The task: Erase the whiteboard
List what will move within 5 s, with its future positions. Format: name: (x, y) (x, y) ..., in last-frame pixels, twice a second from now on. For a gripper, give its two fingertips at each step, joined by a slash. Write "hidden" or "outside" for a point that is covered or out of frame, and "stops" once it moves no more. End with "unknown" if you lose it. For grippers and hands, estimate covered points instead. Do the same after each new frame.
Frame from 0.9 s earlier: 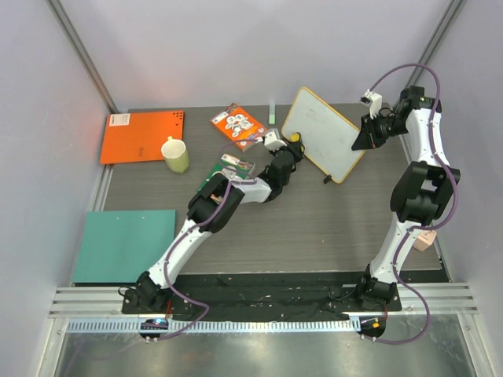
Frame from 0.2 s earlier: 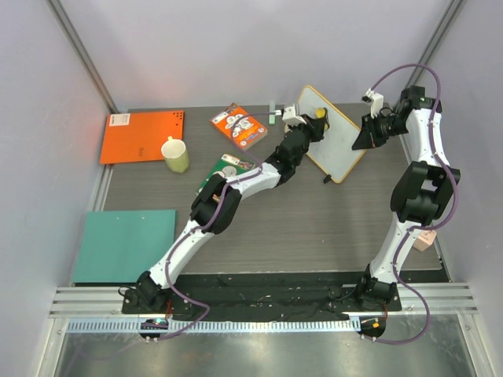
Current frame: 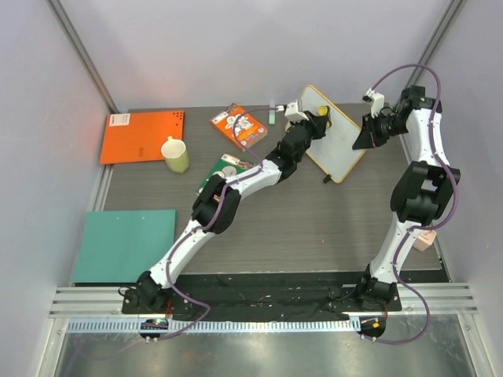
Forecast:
yellow eraser: (324, 117) (305, 119) (305, 119) (310, 116) (315, 112) (313, 134) (313, 157) (316, 168) (317, 148) (319, 135) (323, 154)
robot's left gripper: (324, 116)/(325, 116) (304, 117)/(305, 117) (303, 119)/(304, 119) (317, 116)/(317, 116) (317, 113)/(318, 113) (316, 118)/(317, 118) (316, 165)/(316, 165) (322, 173)/(322, 173) (316, 142)/(316, 142) (318, 144)/(319, 144) (327, 163)/(327, 162)

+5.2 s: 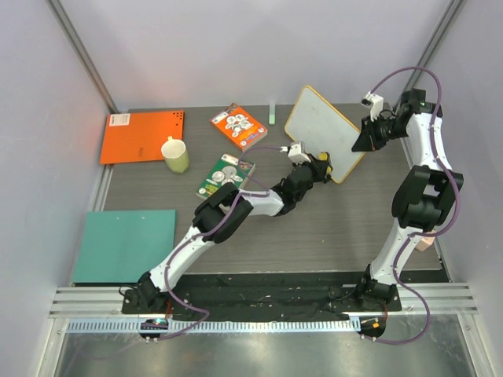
yellow eraser: (325, 163) (310, 129) (317, 145) (326, 161) (291, 122) (287, 129) (270, 179) (256, 195) stops
robot's left gripper: (324, 160)/(325, 160) (309, 126)/(309, 126) (319, 145)/(319, 145) (326, 159)/(326, 159) (292, 121)/(293, 121) (289, 133)/(290, 133) (271, 178)/(271, 178) (255, 194)/(263, 194) (246, 195)/(262, 196) (243, 195)/(264, 198) (243, 194)/(266, 198)
robot's right gripper: (351, 152)/(352, 151) (351, 151)/(351, 150) (352, 152)/(352, 152) (351, 152)/(352, 151) (350, 151)/(351, 150) (350, 151)/(350, 150) (350, 151)/(351, 150) (355, 151)/(356, 150) (358, 161)/(363, 159) (357, 166)/(366, 162) (355, 166)/(368, 160)

